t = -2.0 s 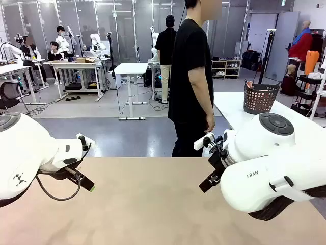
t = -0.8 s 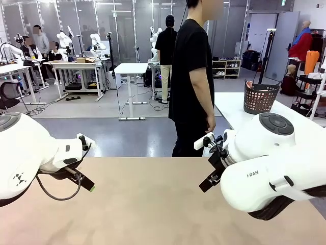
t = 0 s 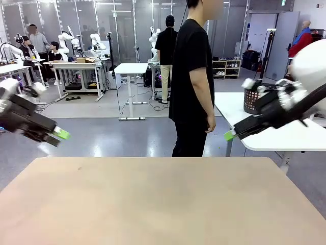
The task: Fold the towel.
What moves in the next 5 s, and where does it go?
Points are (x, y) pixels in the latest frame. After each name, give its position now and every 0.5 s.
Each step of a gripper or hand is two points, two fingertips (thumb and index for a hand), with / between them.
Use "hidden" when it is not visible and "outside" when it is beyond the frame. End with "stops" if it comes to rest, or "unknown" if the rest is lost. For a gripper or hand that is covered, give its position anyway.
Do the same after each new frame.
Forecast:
black perforated basket: (261, 99) (261, 99) (261, 99) (261, 99) (261, 99) (257, 98) (244, 100) (222, 108) (221, 119) (232, 134) (243, 148)
pink towel: (257, 97) (257, 97) (257, 97) (257, 97) (257, 97) (256, 97) (244, 100) (221, 108) (218, 119) (228, 132) (239, 145)
hand on the left: (213, 128)/(207, 132) (213, 128)/(207, 132) (213, 128)/(207, 132) (214, 127)/(207, 132) (230, 107)/(229, 115) (249, 85)/(254, 96) (230, 95)/(234, 105) (203, 99)/(206, 110) (197, 102)/(199, 113) (204, 105)/(206, 113) (211, 108)/(213, 114)
hand on the right: outside outside outside outside outside outside (205, 98)/(205, 104) (202, 90)/(205, 96) (209, 92)/(213, 98) (223, 101)/(227, 106) (237, 109)/(240, 115)
robot's left gripper: (70, 141)/(61, 145) (7, 121)/(8, 137) outside outside stops
robot's right gripper: (238, 139)/(225, 139) (284, 139)/(283, 123) (316, 147)/(323, 126) (321, 150)/outside stops

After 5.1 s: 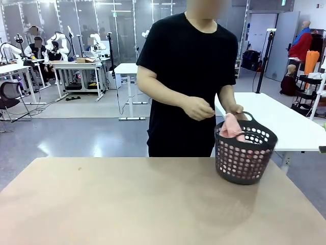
pink towel: (241, 148) (243, 156) (246, 143) (219, 134) (158, 166) (155, 188) (155, 185) (155, 178) (152, 158) (152, 169) (147, 170)
hand on the left: (212, 109)/(214, 114) (243, 132)/(248, 140) (240, 123)/(241, 132) (207, 98)/(205, 109) (153, 116)/(148, 127) (149, 151)/(147, 158) (140, 144)/(141, 152) (127, 145)/(130, 152) (102, 123)/(95, 127) (95, 140)/(94, 145) (83, 136)/(87, 142)
hand on the right: (239, 111)/(242, 117) (244, 111)/(246, 118) (244, 112)/(246, 118) outside (243, 108)/(245, 113) (221, 110)/(234, 110) (186, 167)/(195, 176) (184, 152)/(189, 161) (192, 104)/(189, 110) (191, 128)/(188, 133) (187, 128)/(183, 134)

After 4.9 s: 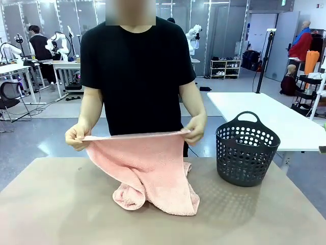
pink towel: (147, 171) (147, 166) (148, 162) (150, 159) (153, 157) stops
hand on the left: (83, 138)/(87, 143) (84, 128)/(87, 135) (85, 119)/(88, 126) (86, 113)/(90, 119) (92, 111)/(95, 118) (91, 111)/(95, 118) (90, 111)/(94, 119) (91, 110)/(93, 119) (91, 108)/(92, 117) (90, 106)/(91, 115) (90, 103)/(90, 113)
hand on the right: (186, 130)/(182, 135) (191, 122)/(188, 129) (197, 115)/(194, 122) (204, 110)/(201, 117) (212, 108)/(209, 115) (215, 108)/(212, 114) (216, 108)/(213, 114) (216, 107)/(213, 113) (216, 106)/(213, 112) (218, 99)/(214, 111) (218, 96)/(215, 109)
robot's left gripper: outside outside outside (7, 131)/(14, 125) (26, 136)/(37, 120) (20, 135)/(32, 119) (48, 124)/(63, 100) (85, 115)/(96, 93) (97, 112)/(106, 92) (99, 123)/(107, 106) (105, 128)/(106, 124)
robot's right gripper: (322, 150)/outside (322, 150)/outside (318, 146)/(320, 134) (282, 118)/(286, 123) (258, 104)/(263, 117) (261, 107)/(265, 119) (226, 96)/(232, 112) (211, 84)/(217, 103) (205, 90)/(208, 108) (200, 107)/(204, 123) (197, 122)/(199, 130)

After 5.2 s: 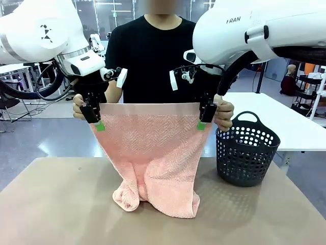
pink towel: (152, 154) (152, 155) (152, 156) (152, 156) (152, 156) (152, 156) (152, 142) (151, 119) (152, 112) (152, 119) (152, 132)
hand on the left: (90, 103)/(90, 112) (91, 104)/(91, 113) (90, 105)/(90, 117) (106, 129)/(106, 139) (127, 158)/(125, 166) (129, 134)/(126, 140) (122, 93)/(120, 100) (113, 56)/(108, 62) (116, 51)/(111, 57) (109, 68)/(104, 75) (92, 90)/(89, 98)
hand on the right: (217, 97)/(214, 109) (218, 97)/(214, 109) (217, 100)/(213, 110) outside outside (196, 115)/(195, 123) (190, 81)/(192, 89) (183, 54)/(189, 60) (190, 44)/(195, 51) (201, 56)/(204, 64) (209, 84)/(216, 93)

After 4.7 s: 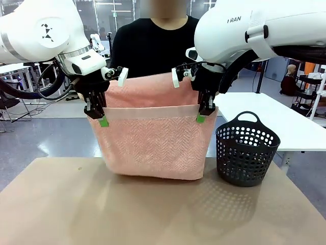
pink towel: (152, 127) (152, 136) (153, 141) (153, 142) (153, 143) (153, 145) (152, 141) (152, 138) stops
hand on the left: (97, 84)/(94, 91) (89, 93)/(85, 103) (90, 102)/(91, 111) (92, 104)/(93, 112) (94, 105)/(95, 113) (95, 105)/(98, 113) (92, 102)/(95, 110) (89, 99)/(93, 106) (87, 97)/(91, 104) (87, 96)/(91, 103) (91, 105)/(94, 113)
hand on the right: (205, 71)/(208, 79) (211, 92)/(222, 102) (212, 101)/(216, 111) (211, 103)/(212, 113) (211, 102)/(211, 112) (212, 102)/(210, 110) (213, 98)/(210, 105) (213, 96)/(210, 103) (212, 95)/(209, 102) (211, 94)/(209, 101) (208, 104)/(208, 111)
robot's left gripper: (106, 125)/(106, 125) (106, 125)/(106, 125) (106, 125)/(106, 125) (106, 127)/(107, 123) (103, 128)/(108, 116) (104, 118)/(110, 102) (104, 105)/(109, 87) (106, 111)/(111, 95) (105, 120)/(107, 113) (105, 120)/(107, 114) (106, 114)/(106, 114)
robot's right gripper: (199, 121)/(199, 121) (199, 121)/(199, 121) (199, 121)/(199, 121) (199, 121)/(199, 122) (198, 110)/(201, 125) (198, 98)/(201, 114) (196, 83)/(199, 101) (194, 94)/(198, 110) (192, 109)/(194, 119) (193, 110)/(195, 118) (194, 111)/(195, 111)

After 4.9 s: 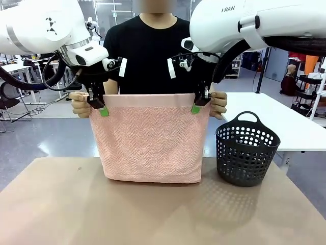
pink towel: (150, 137) (149, 136) (148, 132) (148, 115) (148, 105) (148, 115) (148, 121) stops
hand on the left: (88, 96)/(90, 104) (106, 141)/(109, 148) (116, 155)/(119, 162) (113, 103)/(113, 110) (109, 64)/(106, 72) (96, 80)/(89, 91) (88, 91)/(84, 103) (88, 93)/(93, 106) (90, 93)/(94, 106) (93, 94)/(95, 106) (94, 95)/(96, 106)
hand on the right: (211, 94)/(209, 101) (198, 141)/(200, 149) (189, 155)/(195, 163) (187, 103)/(192, 110) (187, 64)/(191, 72) (197, 80)/(206, 92) (202, 90)/(211, 102) (202, 90)/(206, 102) (203, 91)/(206, 102) (205, 92)/(206, 102) (206, 94)/(204, 104)
robot's left gripper: (106, 115)/(106, 114) (107, 114)/(107, 114) (107, 115)/(107, 114) (107, 115)/(107, 114) (107, 115)/(107, 114) (107, 115)/(107, 114) (107, 115)/(107, 114) (107, 115)/(107, 114) (107, 115)/(107, 114) (106, 117)/(108, 111) (105, 115)/(108, 102)
robot's right gripper: (194, 111)/(195, 112) (194, 111)/(194, 112) (194, 111)/(194, 112) (194, 111)/(194, 112) (194, 111)/(194, 112) (194, 111)/(194, 112) (194, 111)/(194, 112) (194, 111)/(194, 111) (194, 111)/(194, 111) (193, 107)/(195, 113) (193, 102)/(196, 114)

